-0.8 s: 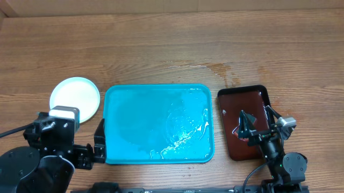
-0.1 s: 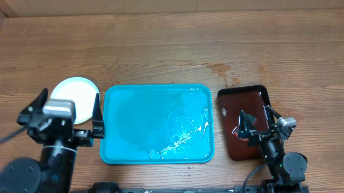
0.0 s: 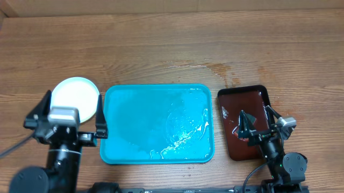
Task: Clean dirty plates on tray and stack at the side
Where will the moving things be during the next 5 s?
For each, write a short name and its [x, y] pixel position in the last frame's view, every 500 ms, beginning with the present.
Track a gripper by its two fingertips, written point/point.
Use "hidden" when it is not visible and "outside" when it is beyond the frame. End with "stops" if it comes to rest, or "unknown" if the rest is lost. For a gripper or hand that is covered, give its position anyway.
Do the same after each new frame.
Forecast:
robot's left gripper: [53, 91]/[99, 95] [73, 102]/[113, 106] [83, 103]/[120, 107] [89, 103]/[124, 107] [98, 106]/[129, 111] [94, 114]/[123, 112] stops

